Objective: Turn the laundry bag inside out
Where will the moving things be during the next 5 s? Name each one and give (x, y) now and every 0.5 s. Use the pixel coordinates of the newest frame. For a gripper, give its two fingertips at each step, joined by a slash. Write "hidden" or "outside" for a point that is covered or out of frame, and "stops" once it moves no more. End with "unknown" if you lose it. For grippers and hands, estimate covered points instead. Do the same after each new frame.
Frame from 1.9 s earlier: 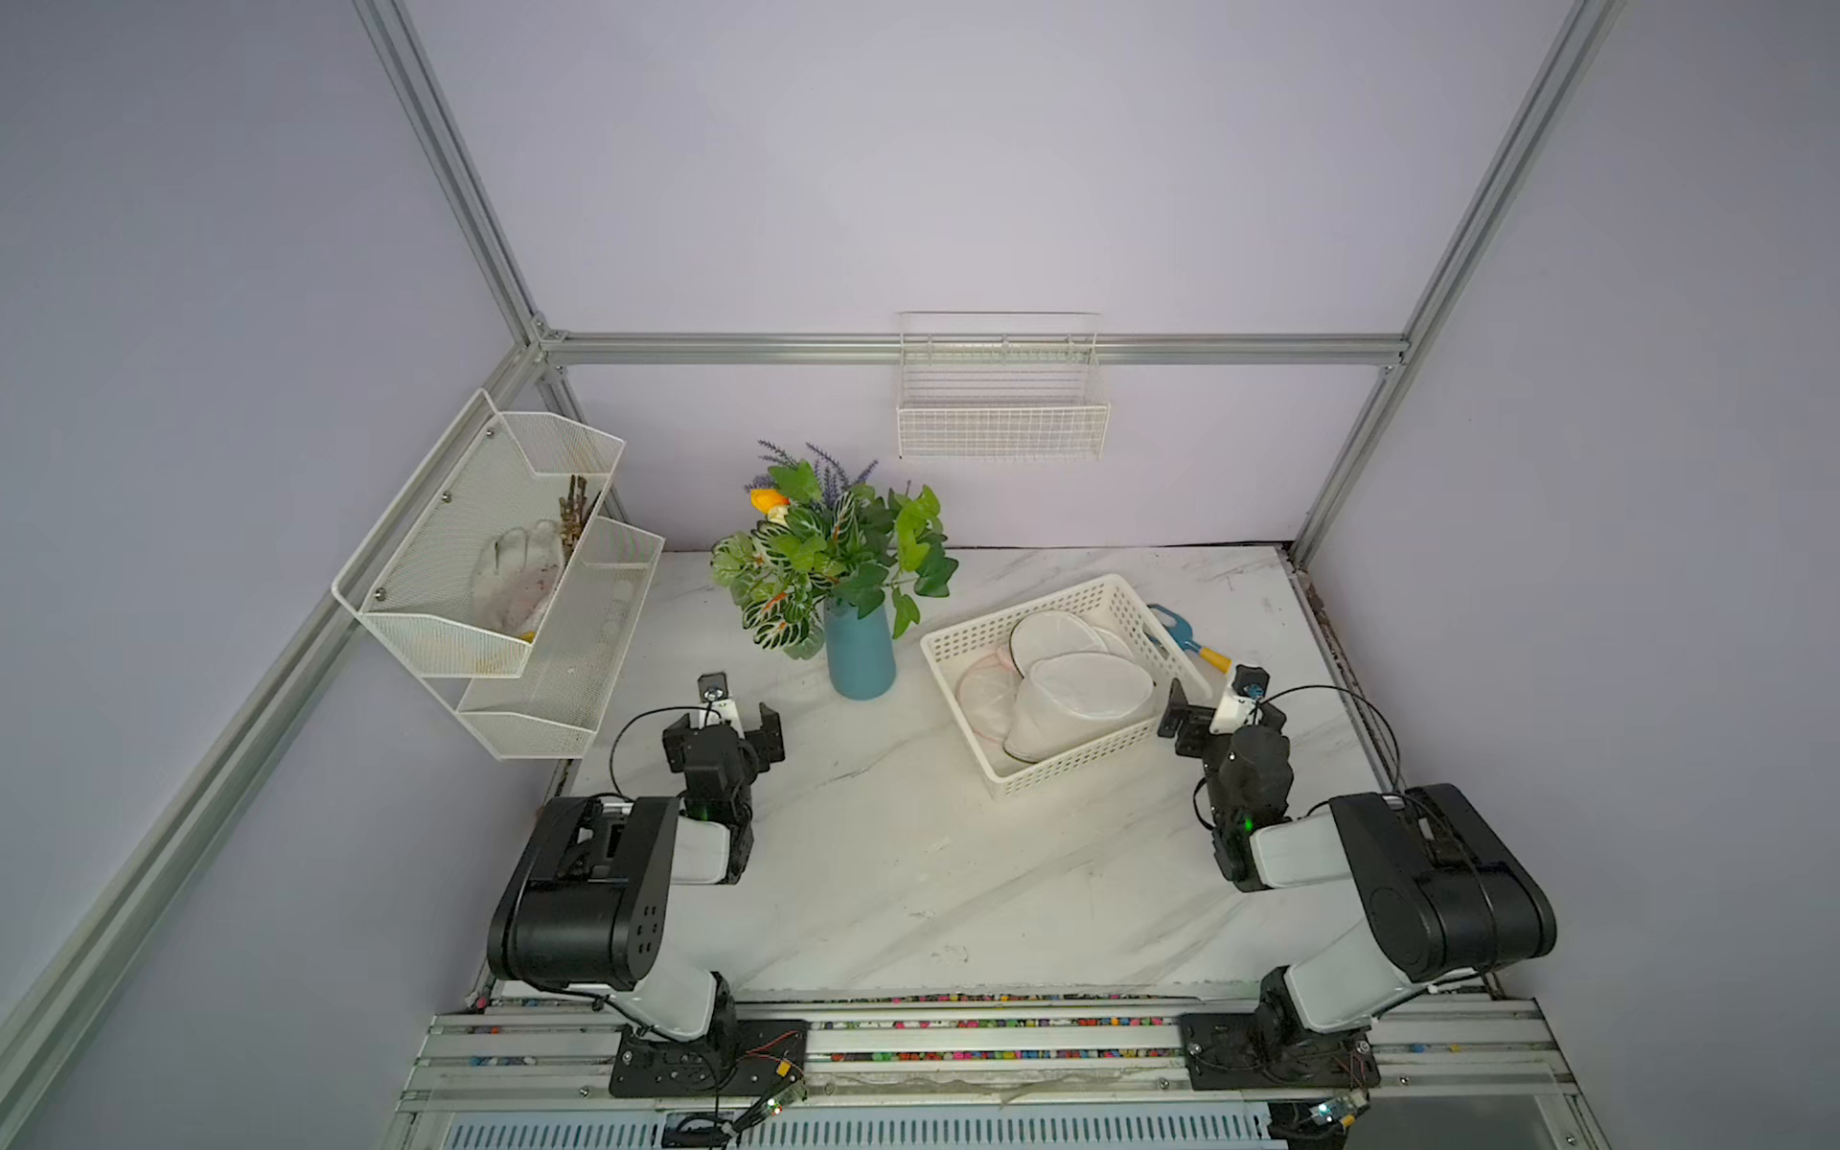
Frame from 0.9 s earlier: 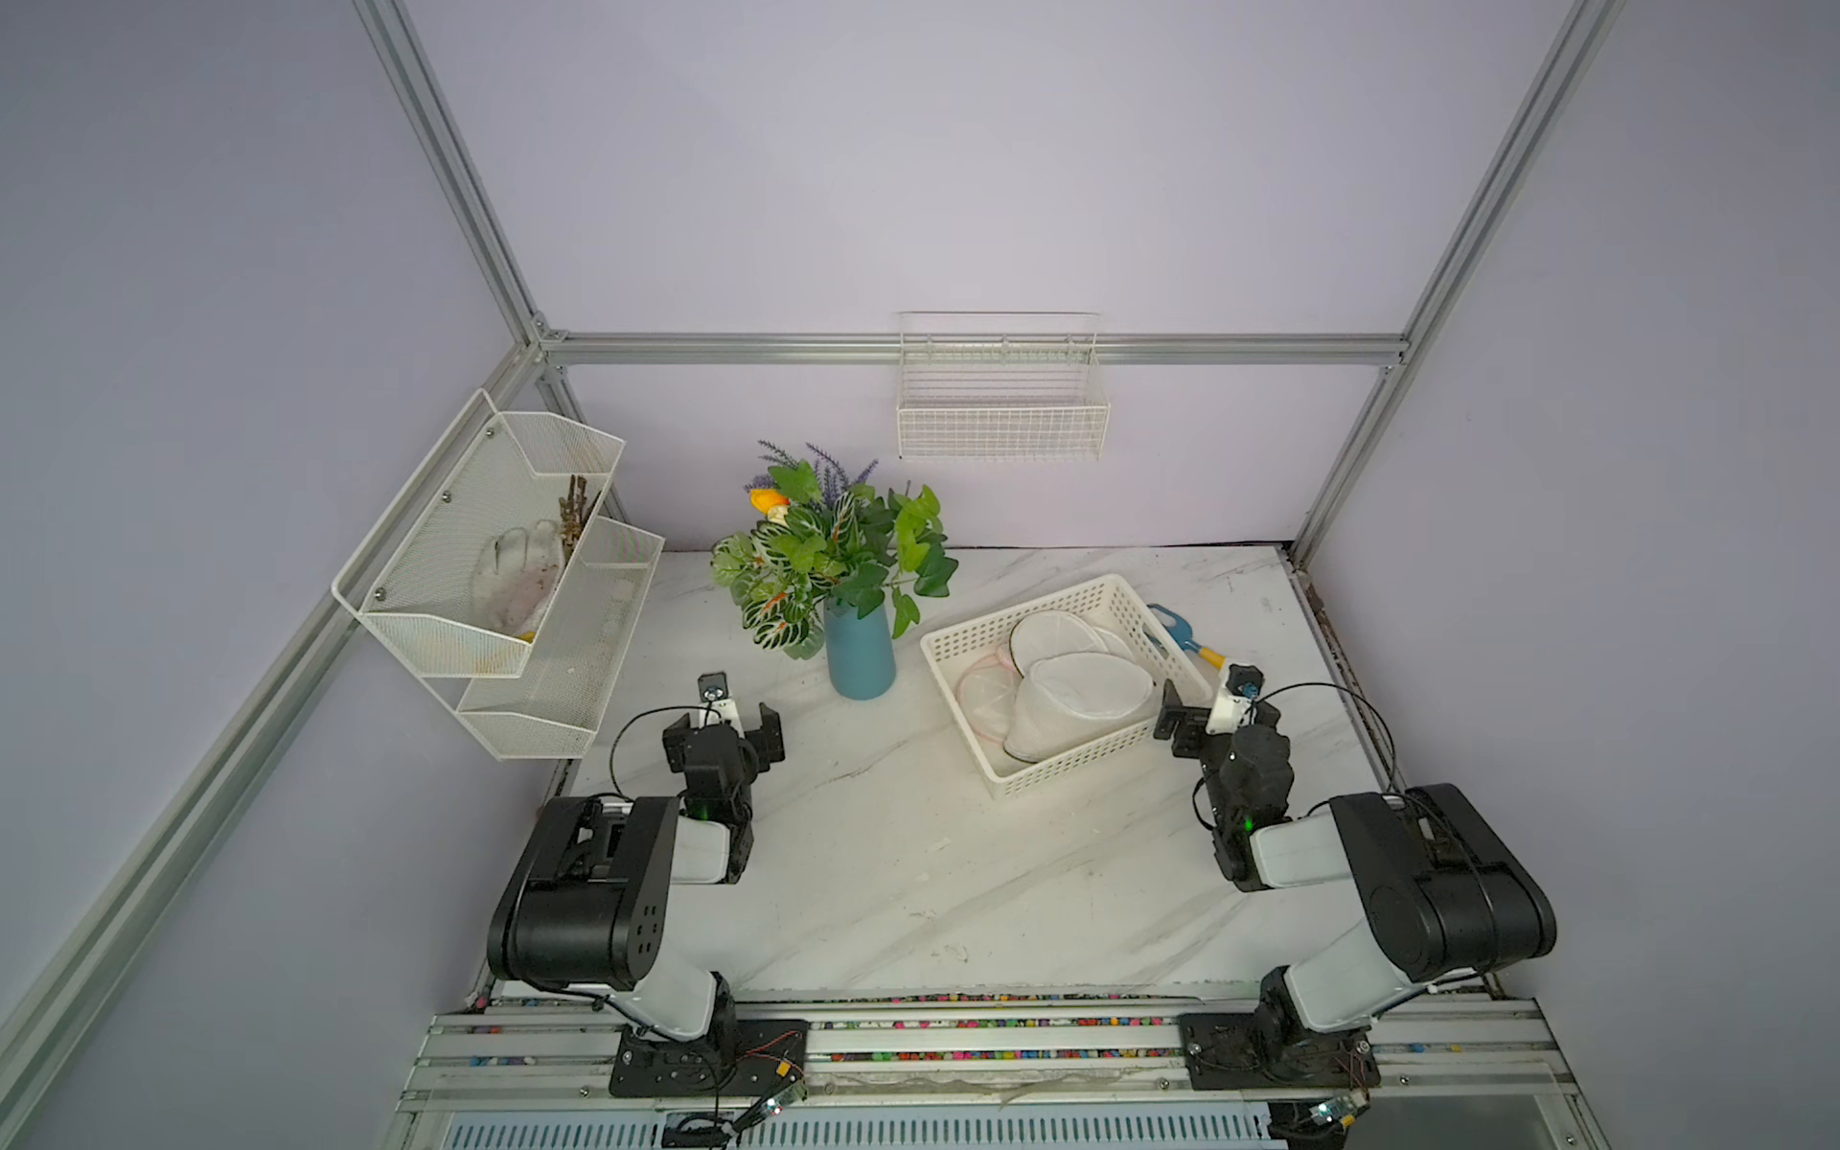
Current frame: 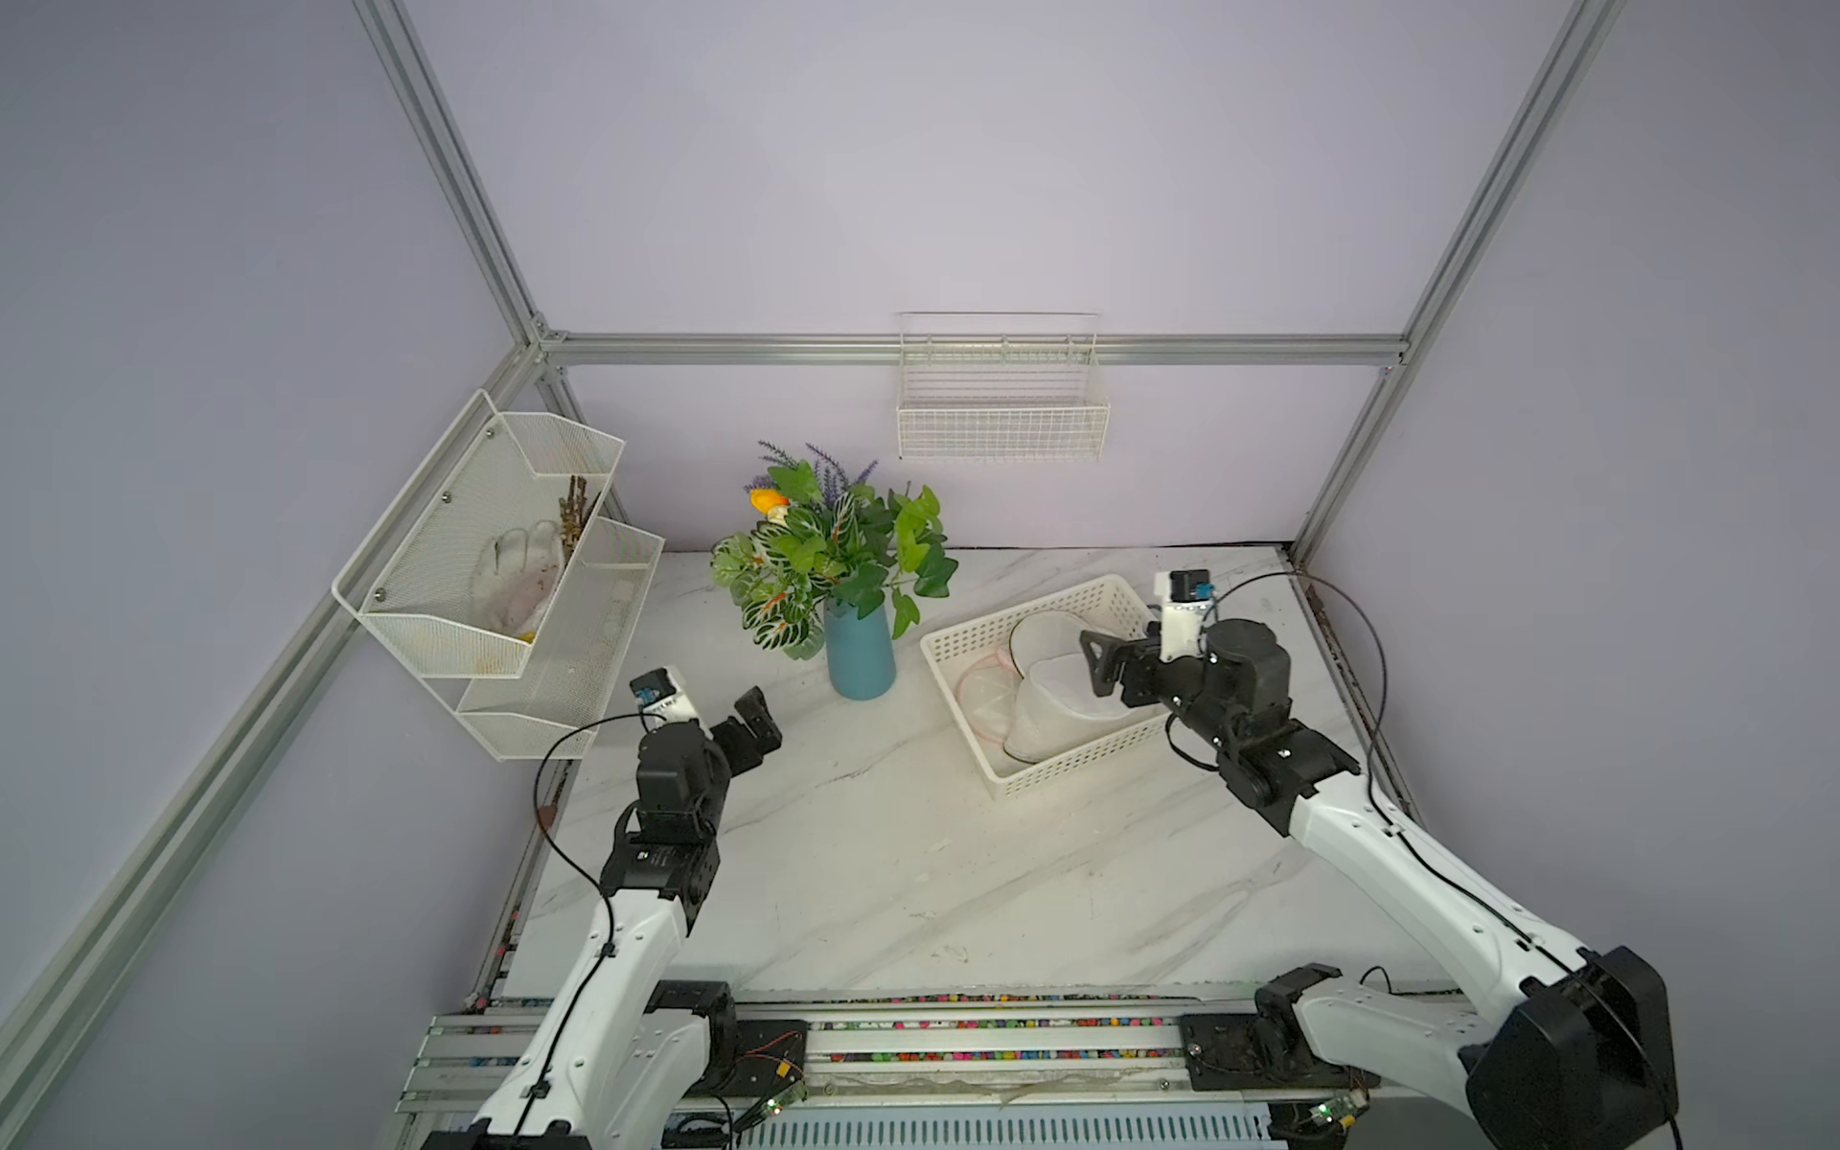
white mesh laundry bag with grey trim: (1078, 704) (1078, 704) (1073, 699) (1083, 640) (1040, 649) (995, 700) (961, 761) (936, 805) stops
robot's left gripper: (689, 720)/(756, 690) (769, 789)/(823, 761) (779, 768)/(836, 747) (781, 724)/(844, 737) (831, 657)/(890, 723) (874, 674)/(924, 756) (888, 694)/(936, 772) (904, 707)/(938, 788) (923, 741)/(939, 808) (914, 749)/(931, 825) (925, 757)/(934, 802)
robot's right gripper: (1089, 633)/(1155, 625) (1025, 703)/(1073, 676) (1057, 694)/(1064, 690) (1102, 621)/(1107, 619) (1117, 560)/(1122, 557) (1044, 643)/(1047, 640) (975, 722)/(979, 719) (967, 772)/(968, 767) stops

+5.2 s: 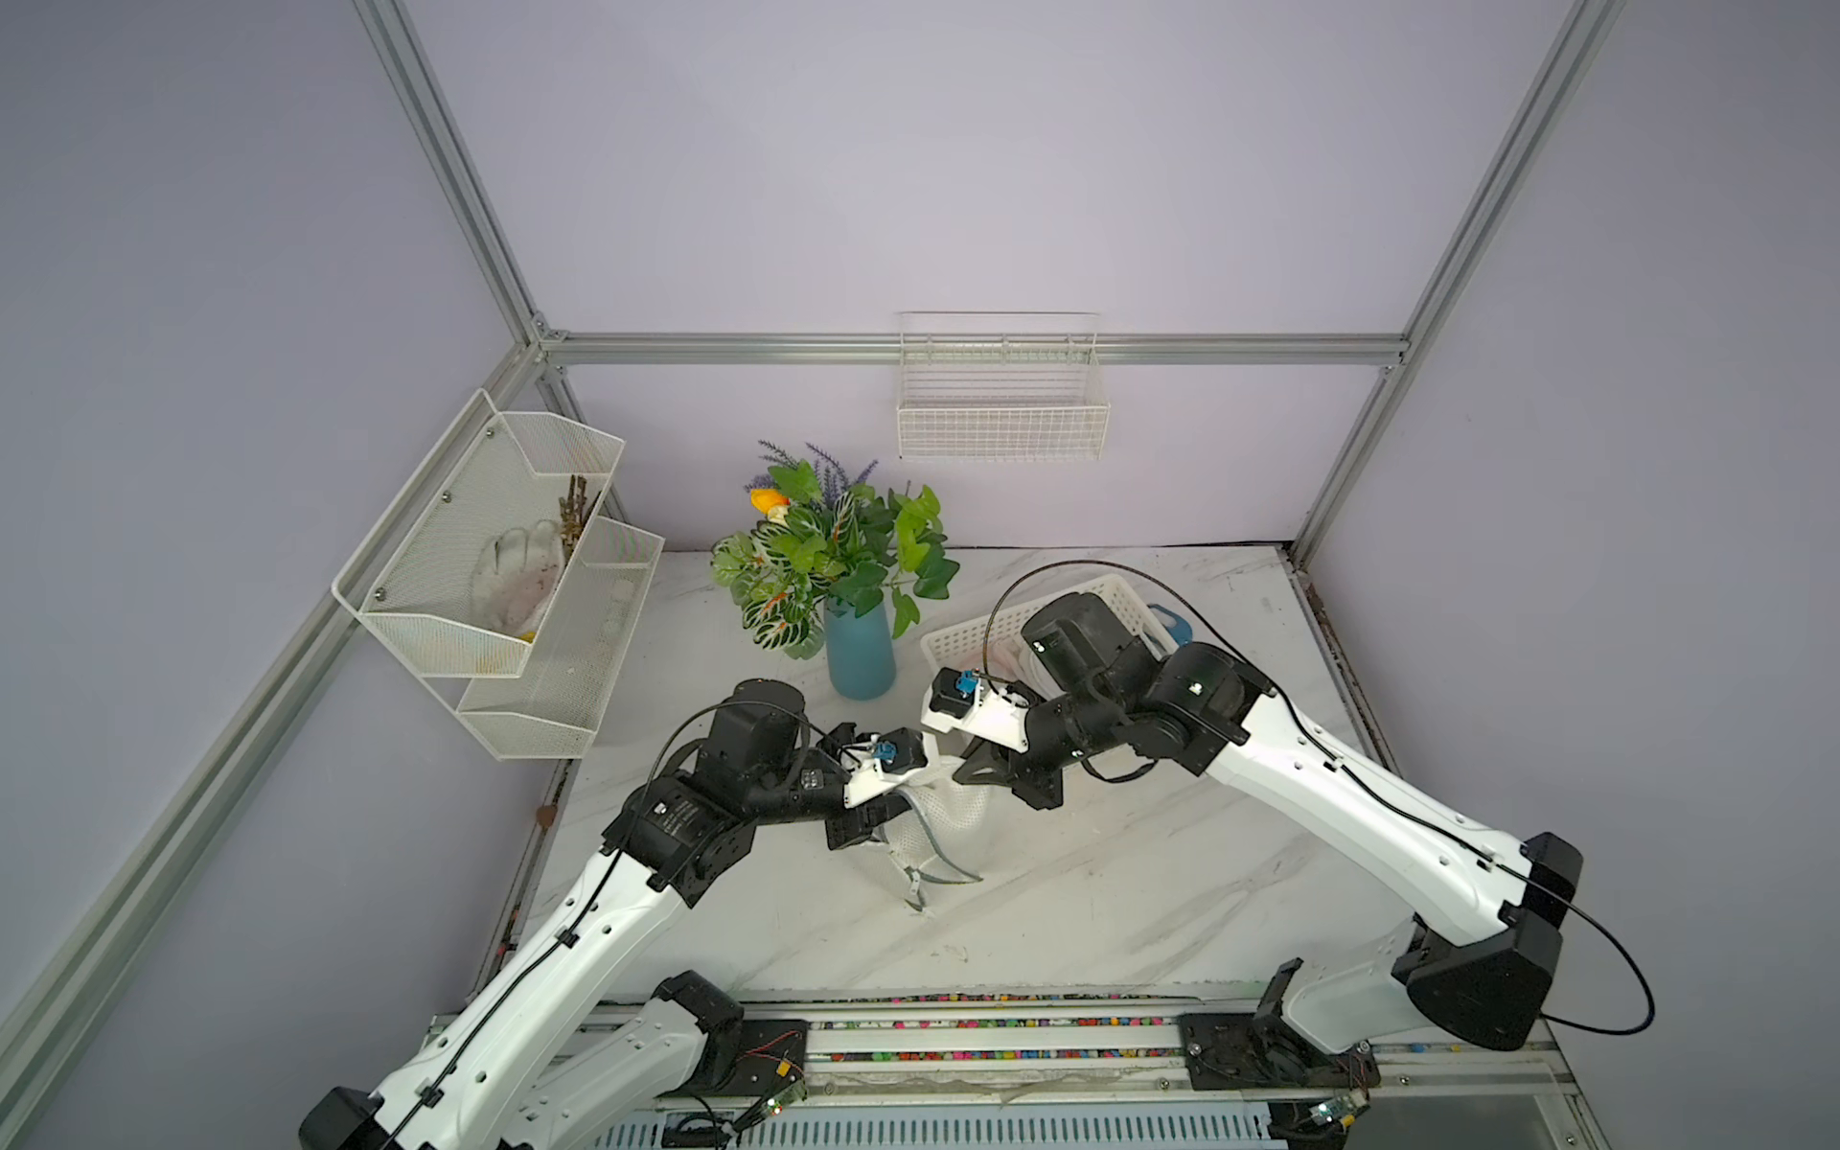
white mesh laundry bag with grey trim: (937, 802) (931, 791) (920, 745) (932, 726) (936, 724) (945, 730) (954, 758) (952, 779) (959, 775) (972, 750) (986, 716)
robot's left gripper: (926, 764)/(932, 798) (927, 775)/(927, 779) (906, 720)/(908, 722) (915, 702)/(917, 704) (919, 701)/(921, 703) (917, 709)/(919, 711) (929, 747)/(931, 750) (939, 785)/(940, 788) (919, 786)/(920, 790) (944, 771)/(945, 774) (942, 724)/(943, 727)
robot's right gripper: (956, 781)/(956, 775) (957, 773)/(965, 732) (1010, 788)/(1034, 737) (967, 750)/(987, 717) (966, 728)/(979, 710) (1002, 688)/(1005, 685) (996, 646)/(999, 643) (968, 660)/(971, 657) (985, 689)/(998, 677) (1016, 673)/(1035, 670) (1056, 653)/(1070, 667)

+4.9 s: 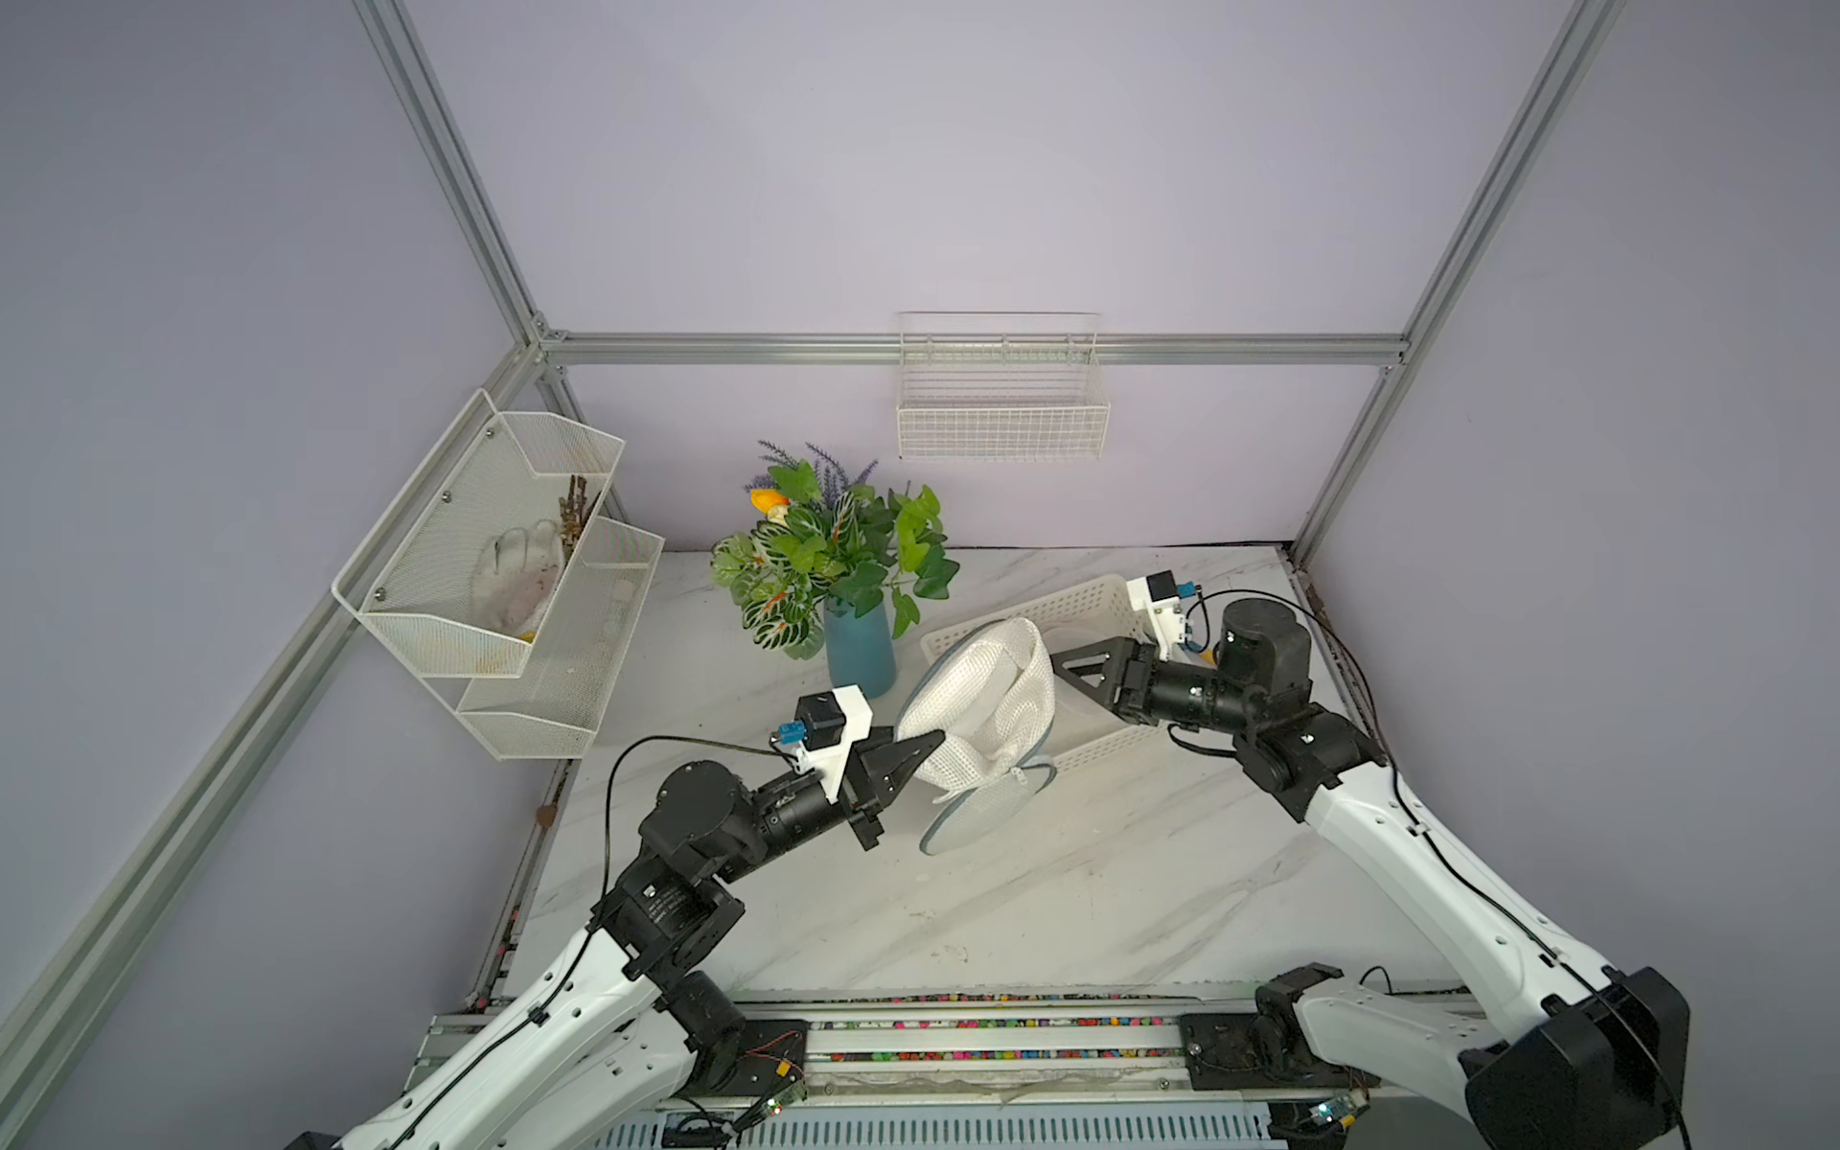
white mesh laundry bag with grey trim: (983, 716) (995, 716) (998, 701) (990, 725) (1000, 710) (1001, 730) (1002, 740) (1002, 783) (994, 781) (984, 730) (980, 716)
robot's left gripper: (940, 730)/(942, 733) (950, 718)/(952, 721) (953, 710)/(955, 713) (967, 729)/(968, 732) (978, 716)/(979, 719) (972, 725)/(973, 728) (976, 734)/(977, 737) (979, 767)/(980, 770) (968, 748)/(969, 751) (960, 738)/(961, 741) (946, 712)/(947, 715)
robot's right gripper: (1050, 662)/(1067, 675) (1072, 636)/(1079, 636) (1060, 669)/(1062, 668) (1054, 679)/(1054, 679) (1064, 681)/(1081, 681) (1082, 670)/(1107, 640) (1055, 647)/(1060, 641) (1042, 683)/(1048, 673) (1056, 702)/(1079, 685) (1066, 699)/(1081, 695) (1056, 710)/(1078, 707)

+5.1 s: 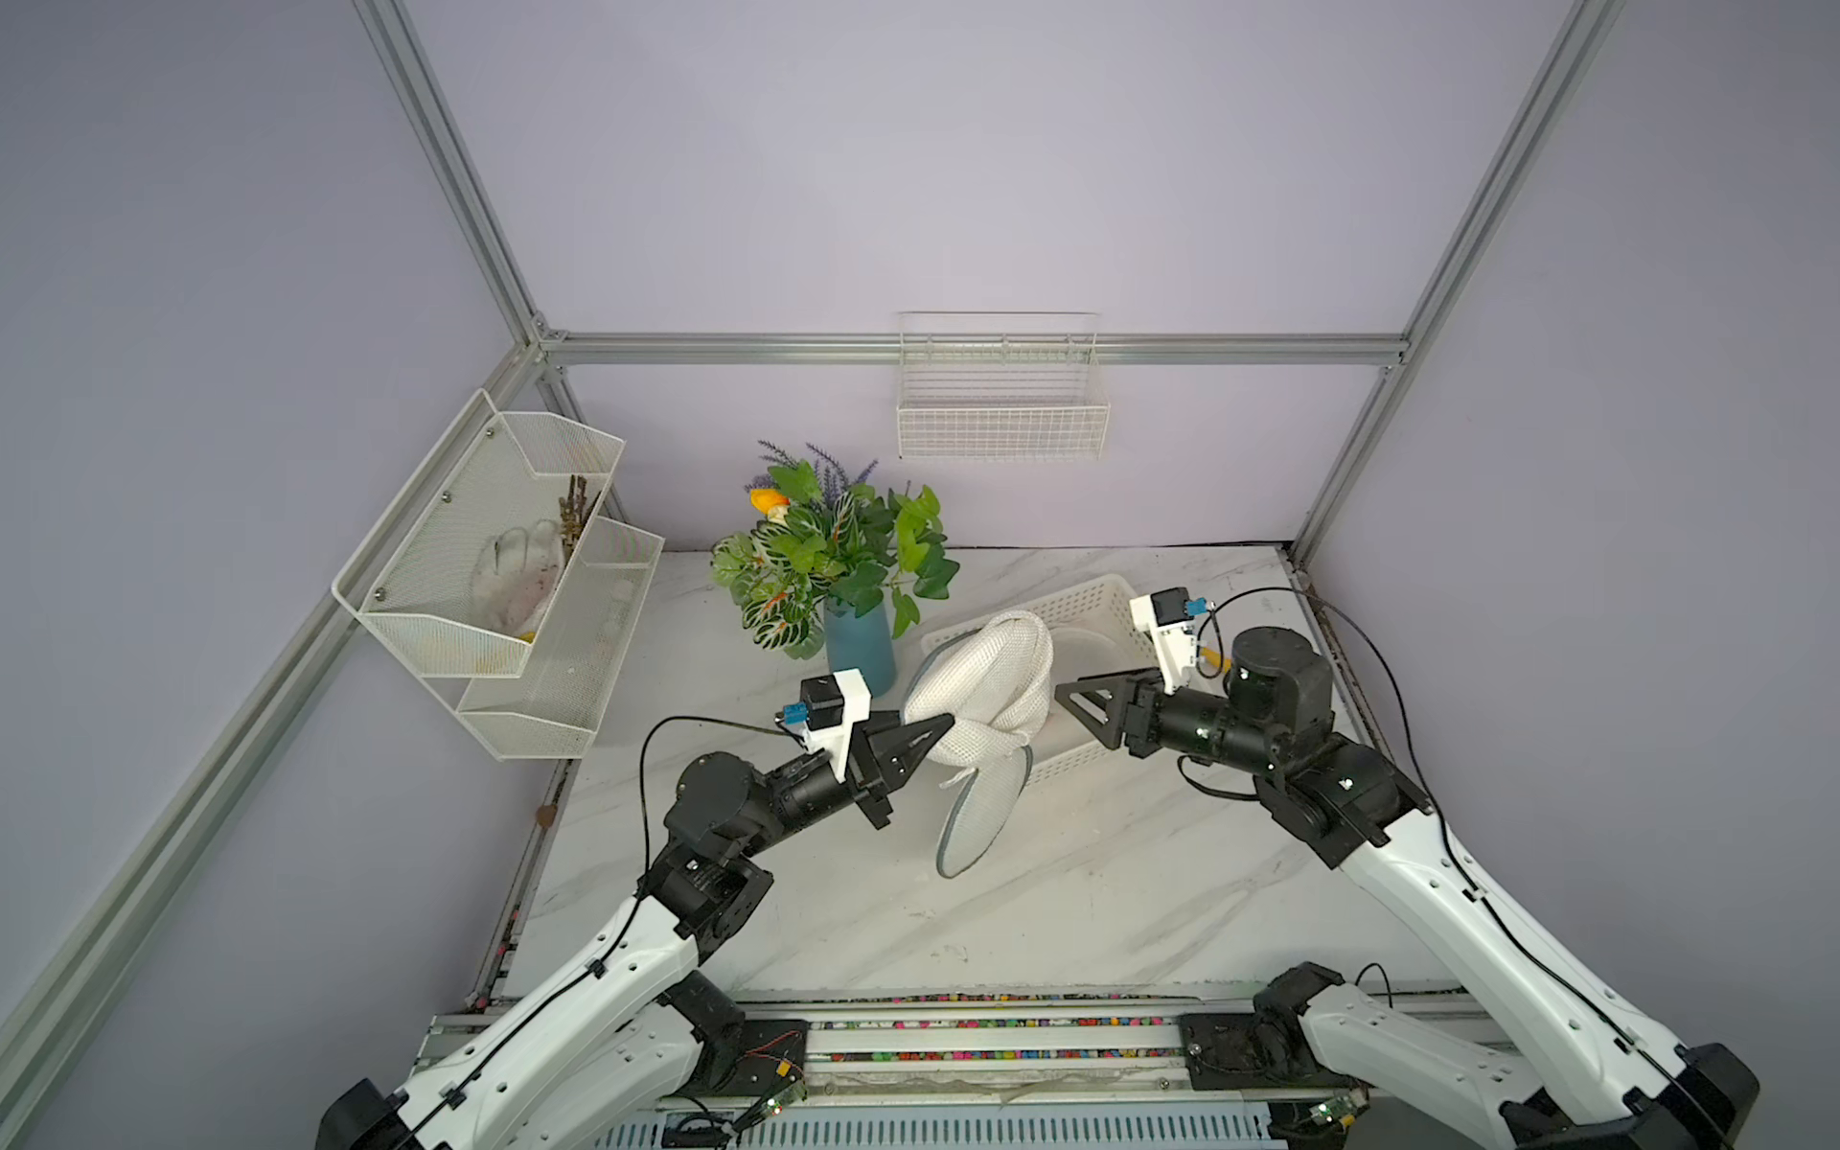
white mesh laundry bag with grey trim: (980, 719) (980, 719) (990, 711) (997, 755) (973, 728) (982, 753) (986, 778) (983, 769) (983, 769) (986, 781) (989, 790)
robot's left gripper: (948, 713)/(949, 715) (953, 719)/(955, 722) (954, 719)/(955, 722) (961, 734)/(962, 737) (952, 710)/(953, 713) (960, 748)/(961, 751) (962, 766)/(962, 769) (947, 723)/(957, 783) (922, 745)/(933, 782) (925, 743)/(926, 744) (920, 714)/(921, 714)
robot's right gripper: (1057, 693)/(1078, 687) (1044, 653)/(1058, 649) (1065, 646)/(1067, 645) (1049, 705)/(1053, 703) (1110, 676)/(1144, 661) (1072, 722)/(1089, 676) (1053, 756)/(1054, 720) (1047, 757)/(1047, 752) (1049, 759)/(1048, 754) (1050, 779)/(1050, 774) (1043, 818)/(1042, 812)

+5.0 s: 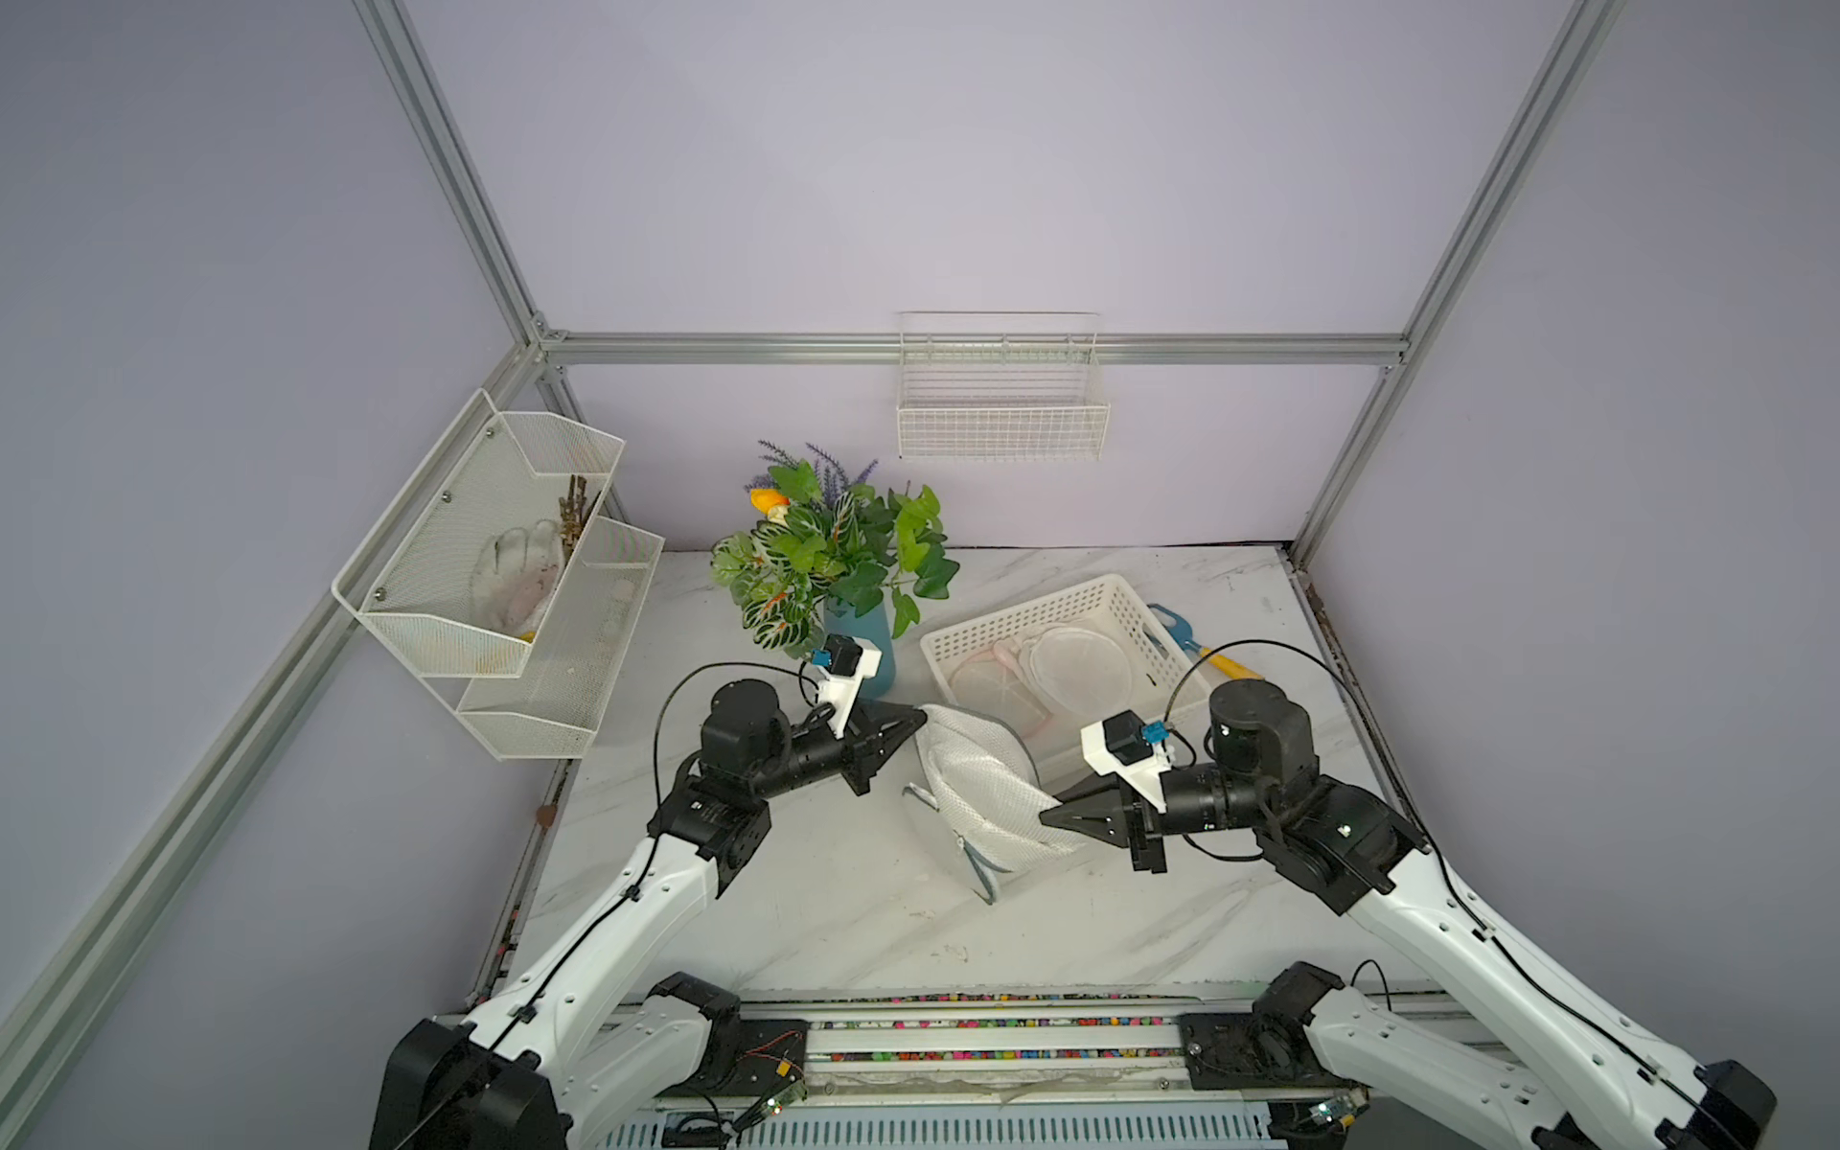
white mesh laundry bag with grey trim: (989, 791) (996, 772) (1011, 708) (1001, 683) (1004, 658) (1010, 631) (1013, 613) (1025, 609) (1061, 617) stops
robot's left gripper: (920, 711)/(920, 712) (900, 718)/(916, 732) (858, 701)/(899, 744) (910, 712)/(945, 775) (919, 690)/(957, 746) (901, 675)/(955, 728) (902, 680)/(956, 730) (941, 687)/(949, 693) (998, 730)/(999, 731) (981, 698)/(1014, 730) (926, 703)/(970, 758)
robot's right gripper: (1042, 821)/(1041, 815) (1046, 764)/(1047, 760) (1062, 683)/(1062, 683) (1061, 652)/(1060, 653) (1073, 629)/(1071, 630) (1083, 604)/(1081, 606) (1078, 592)/(1076, 594) (1096, 580)/(1092, 582) (1125, 564)/(1120, 566) (1125, 609)/(1121, 611) (1136, 602)/(1133, 604)

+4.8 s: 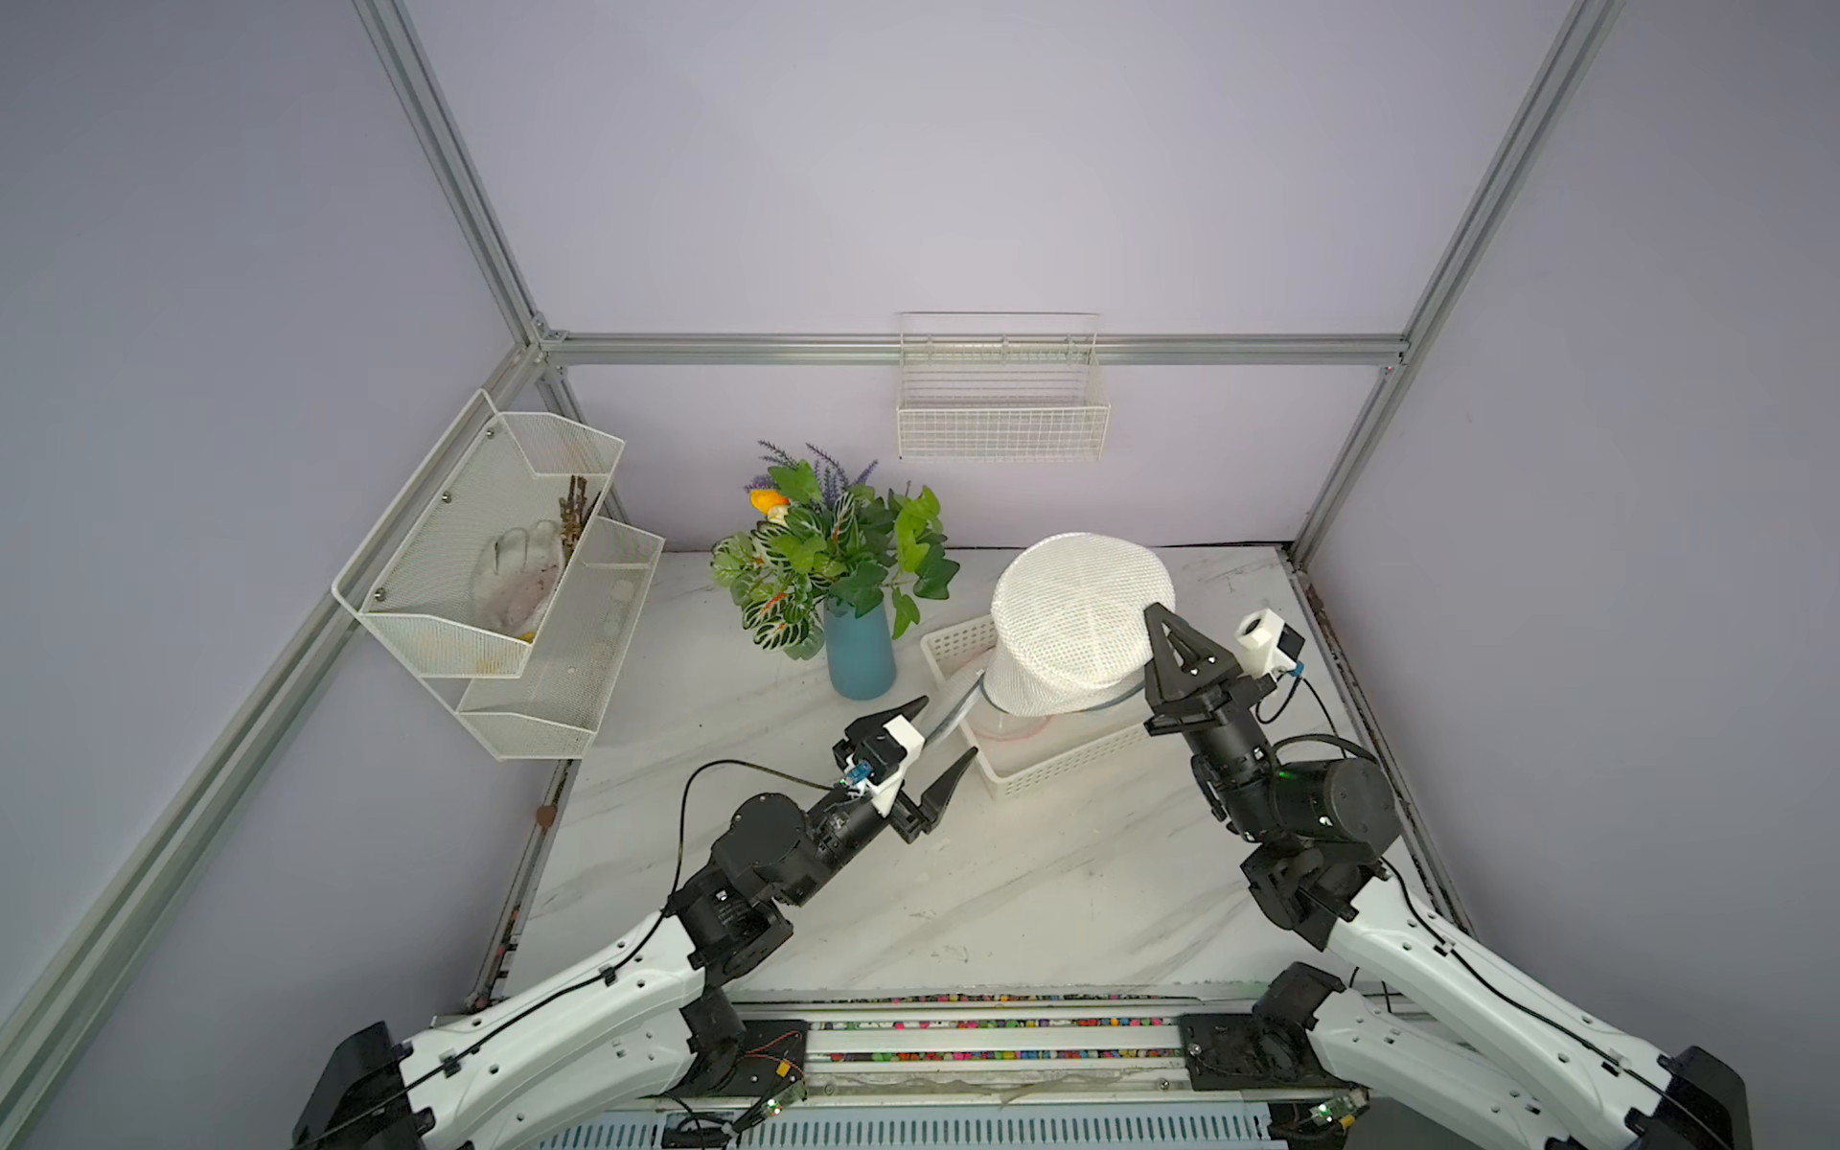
white mesh laundry bag with grey trim: (1072, 627) (1054, 627) (1025, 643) (997, 665) (987, 691) (973, 709) (968, 722) (968, 721) (967, 715) (956, 737) (953, 758)
robot's left gripper: (929, 701)/(976, 748) (942, 651)/(985, 715) (946, 626)/(975, 687) (971, 652)/(976, 668) (970, 650)/(971, 653) (933, 652)/(935, 655) (918, 655)/(921, 657) (914, 656)/(917, 658) (917, 654)/(919, 656) (914, 647)/(927, 657) (872, 657)/(928, 703)
robot's right gripper: (1149, 610)/(1145, 611) (1116, 594)/(1113, 596) (1085, 595)/(1083, 597) (1049, 604)/(1048, 607) (1056, 602)/(1059, 627) (1127, 645)/(1154, 641) (999, 845)/(1013, 797) (918, 786)/(959, 745) (920, 732)/(953, 715) (932, 722)/(937, 719) (965, 745)/(966, 743)

